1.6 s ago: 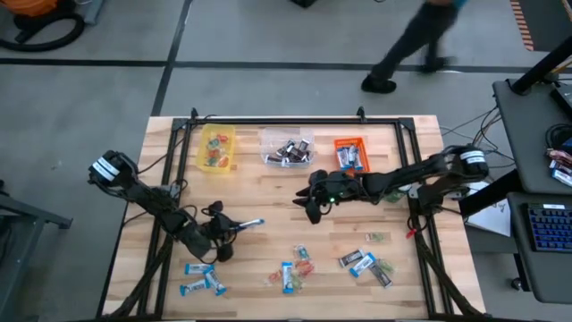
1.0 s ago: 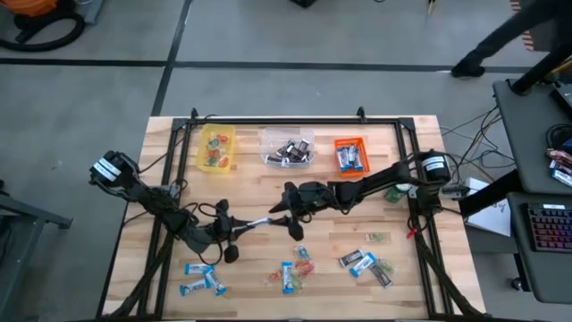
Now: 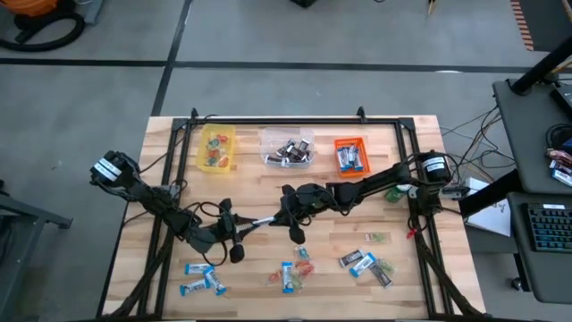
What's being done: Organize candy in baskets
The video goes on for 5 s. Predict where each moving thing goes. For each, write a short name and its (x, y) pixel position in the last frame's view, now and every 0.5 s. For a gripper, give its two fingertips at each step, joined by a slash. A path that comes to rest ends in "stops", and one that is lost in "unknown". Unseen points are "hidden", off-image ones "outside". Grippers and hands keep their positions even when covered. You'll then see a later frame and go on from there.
blue and white candy bar: (264, 221) hidden hidden hidden hidden hidden hidden hidden hidden (349, 157) (349, 157)
blue and white candy bar: (214, 282) (214, 282) (214, 282) (214, 282) (214, 282) (214, 282) (216, 280) (218, 277) (225, 268) (249, 234) (268, 217)
robot's left gripper: (258, 221)/(259, 225) (256, 218)/(259, 227) (259, 220)/(262, 228) (261, 224)/(263, 232) (248, 247)/(248, 256) (220, 266)/(217, 275) (213, 271)/(210, 281) (215, 272)/(212, 281) (223, 266)/(223, 267) (250, 226)/(250, 227) (268, 214)/(268, 214)
robot's right gripper: (270, 223)/(270, 222) (306, 192)/(306, 191) (354, 149)/(355, 148) (348, 155)/(352, 152) (341, 163)/(345, 160) (336, 168)/(340, 164) (334, 167)/(338, 163) (334, 168)/(338, 164) (333, 170)/(337, 166) (305, 196)/(307, 191) (289, 213)/(290, 207)

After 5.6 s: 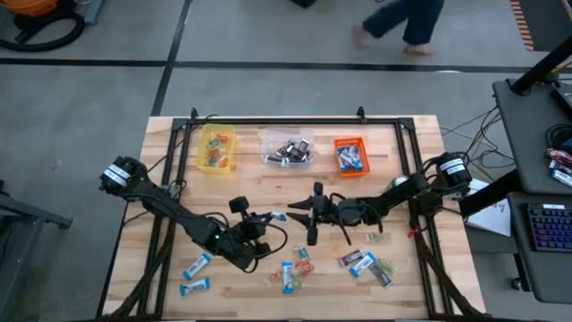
blue and white candy bar: (273, 215) (276, 211) (277, 211) (279, 211) (306, 192) (343, 159) (342, 154) hidden hidden hidden (352, 157)
robot's left gripper: (272, 214)/(272, 214) (274, 211)/(275, 211) (276, 211)/(276, 211) (276, 212)/(276, 213) (271, 208)/(276, 216) (271, 207)/(275, 216) (271, 207)/(275, 216) (273, 217)/(276, 227) stops
robot's right gripper: (286, 213)/(287, 206) (284, 214)/(285, 208) (279, 215)/(281, 209) (280, 213)/(281, 212) (287, 204)/(287, 203) (352, 155)/(352, 154) (349, 151)/(357, 147) (333, 180)/(339, 175) (321, 231)/(321, 221) (315, 264)/(313, 252) (309, 266)/(308, 255)

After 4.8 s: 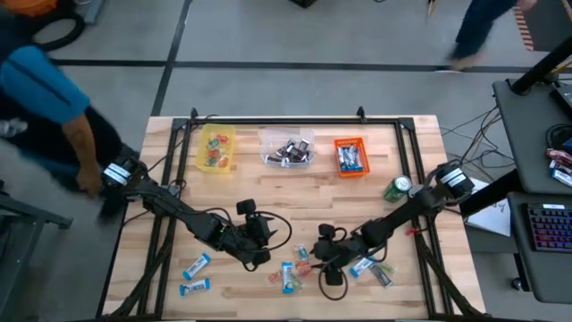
red candy in clear wrapper: (302, 265) (295, 260) (293, 257) stops
robot's left gripper: (274, 219)/(276, 229) (274, 219)/(277, 228) (275, 223)/(277, 233) (277, 236)/(278, 247) (276, 239)/(277, 249) (276, 235)/(278, 245) stops
robot's right gripper: (312, 266)/(310, 254) (308, 261)/(308, 257) (305, 250)/(305, 250) (301, 243)/(301, 243) (313, 271)/(310, 264) (313, 276)/(309, 266) (309, 266)/(307, 255) (309, 261)/(307, 251) (308, 259)/(307, 250) (305, 253)/(304, 246) (291, 227)/(291, 226)

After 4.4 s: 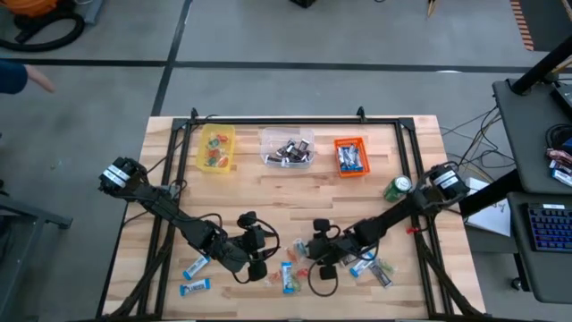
teal candy in clear wrapper: (300, 248) (298, 244) (295, 240) (295, 238) stops
robot's left gripper: (278, 236)/(280, 246) (278, 236)/(280, 246) (277, 230)/(279, 240) (281, 230)/(282, 240) (282, 228)/(283, 238) (281, 229)/(282, 239) (291, 231)/(291, 241) (294, 231)/(293, 242) (293, 229)/(293, 241) (293, 230)/(293, 236) (293, 230)/(293, 230)
robot's right gripper: (306, 256)/(305, 248) (297, 233)/(297, 233) (287, 219)/(287, 218) (294, 226)/(294, 226) (313, 224)/(313, 224) stops

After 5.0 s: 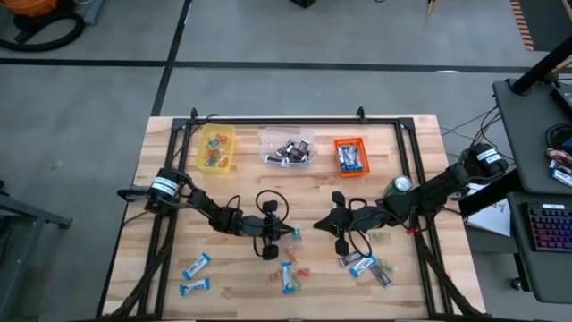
robot's right gripper: (314, 227)/(314, 226) (314, 227)/(314, 226) (305, 240)/(305, 240) (302, 250)/(302, 249) (302, 237)/(302, 237) (301, 246)/(301, 246) (300, 245)/(300, 245) (307, 232)/(307, 232) (307, 234)/(307, 234) (308, 243)/(308, 243) (307, 241)/(307, 240)

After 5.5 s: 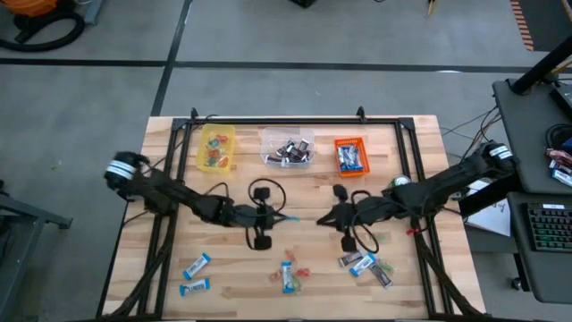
teal candy in clear wrapper: (291, 218) (261, 185) hidden hidden (214, 162) stops
robot's left gripper: (287, 218)/(287, 218) (237, 163)/(237, 163) (207, 149)/(207, 149) (211, 156)/(215, 158) (236, 200)/(239, 204) (219, 266)/(222, 271) (196, 256)/(200, 261) (195, 258)/(201, 268) (200, 262)/(203, 267) (221, 260)/(221, 261) (255, 262)/(255, 263)
robot's right gripper: (317, 224)/(317, 223) (328, 200)/(328, 200) (325, 203)/(325, 203) (325, 203)/(325, 203) (325, 203)/(325, 203) (324, 205)/(324, 204) (323, 208)/(323, 208) (323, 211)/(323, 210) (324, 213)/(324, 212) (324, 216)/(324, 216) (323, 218)/(323, 218)

